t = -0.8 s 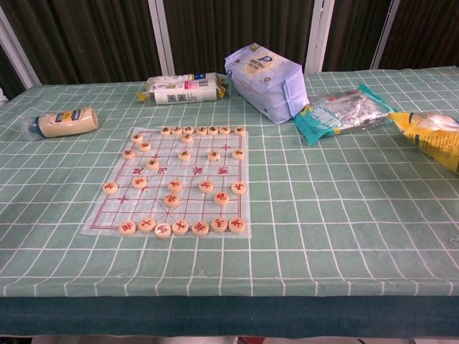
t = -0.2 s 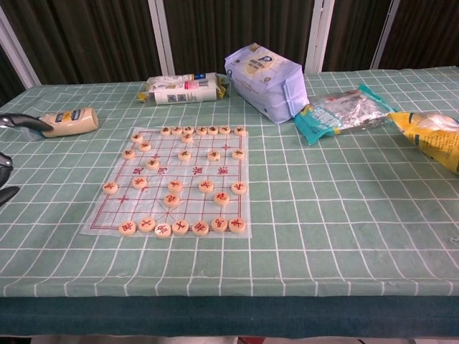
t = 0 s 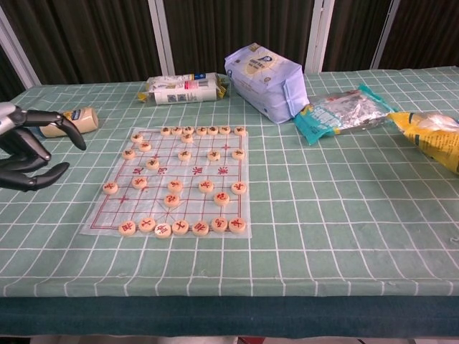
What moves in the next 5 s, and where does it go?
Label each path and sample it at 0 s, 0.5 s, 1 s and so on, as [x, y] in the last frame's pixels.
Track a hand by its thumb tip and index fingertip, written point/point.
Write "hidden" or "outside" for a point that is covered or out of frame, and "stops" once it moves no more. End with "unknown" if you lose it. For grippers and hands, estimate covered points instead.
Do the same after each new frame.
round wooden xiangqi piece with red cannon character: [171, 200] [171, 200] [171, 200] [171, 200] [171, 200] [172, 200] [173, 195] [177, 150] [186, 141] [187, 143] [184, 149]
left robot hand: [68, 165]/[84, 148] [125, 173]/[133, 163] [151, 194]/[158, 179] [160, 201]/[168, 186] [167, 207]/[175, 191] [168, 207]/[175, 192] [169, 202]/[176, 187] [174, 157]/[178, 143] [185, 147]/[186, 134] [186, 149]/[186, 137] [183, 154]/[183, 143]

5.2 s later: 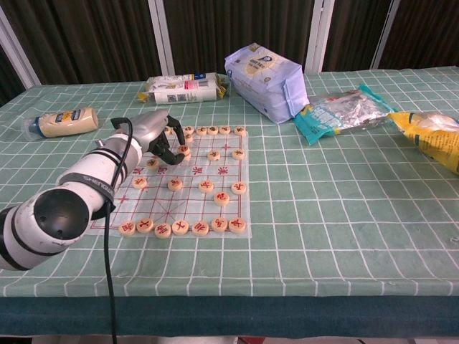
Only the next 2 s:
left robot hand: [182, 156]/[183, 144] [181, 156]/[181, 144] [182, 156]/[183, 145] [186, 149]/[190, 131] [43, 67]/[39, 45]

